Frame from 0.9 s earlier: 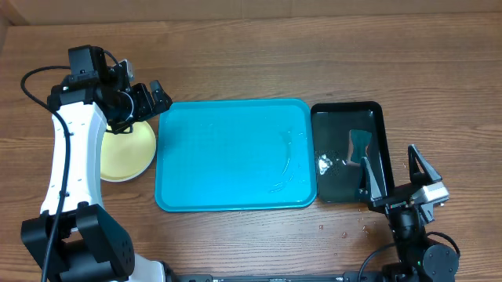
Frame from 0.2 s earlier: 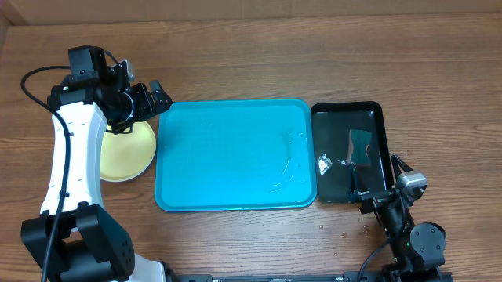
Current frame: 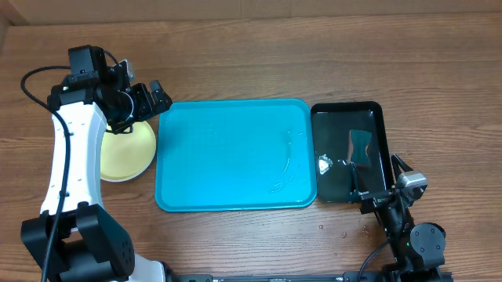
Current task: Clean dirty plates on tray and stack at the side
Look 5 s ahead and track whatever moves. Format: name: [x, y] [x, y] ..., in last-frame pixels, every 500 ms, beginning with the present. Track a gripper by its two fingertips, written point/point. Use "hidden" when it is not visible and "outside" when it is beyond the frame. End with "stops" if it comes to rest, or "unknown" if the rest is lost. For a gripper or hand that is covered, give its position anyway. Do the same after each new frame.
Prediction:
robot's left gripper: [138, 118]/[170, 101] [138, 118]/[170, 101] [138, 118]/[170, 101] [138, 118]/[170, 101] [140, 114]/[173, 99] [130, 109]/[179, 108] [113, 142]/[167, 145] [99, 165]/[154, 165] [92, 161]/[150, 169] [130, 153]/[175, 156] [144, 167]/[183, 164]

